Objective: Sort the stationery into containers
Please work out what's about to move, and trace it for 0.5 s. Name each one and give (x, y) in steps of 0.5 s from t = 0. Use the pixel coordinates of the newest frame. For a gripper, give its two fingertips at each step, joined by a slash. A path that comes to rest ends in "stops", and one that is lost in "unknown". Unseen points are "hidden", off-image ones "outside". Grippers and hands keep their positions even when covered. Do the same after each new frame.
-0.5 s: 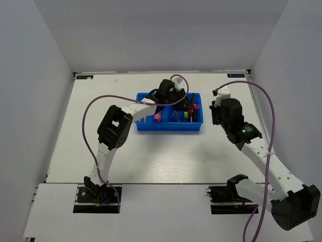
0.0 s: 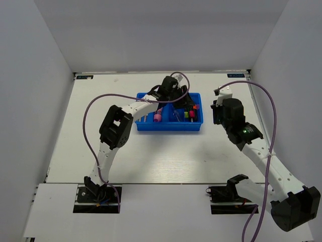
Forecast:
robot's left gripper: (188, 107)/(195, 105) (179, 111)/(187, 112)
robot's right gripper: (216, 111)/(216, 111) (203, 116)/(219, 110)

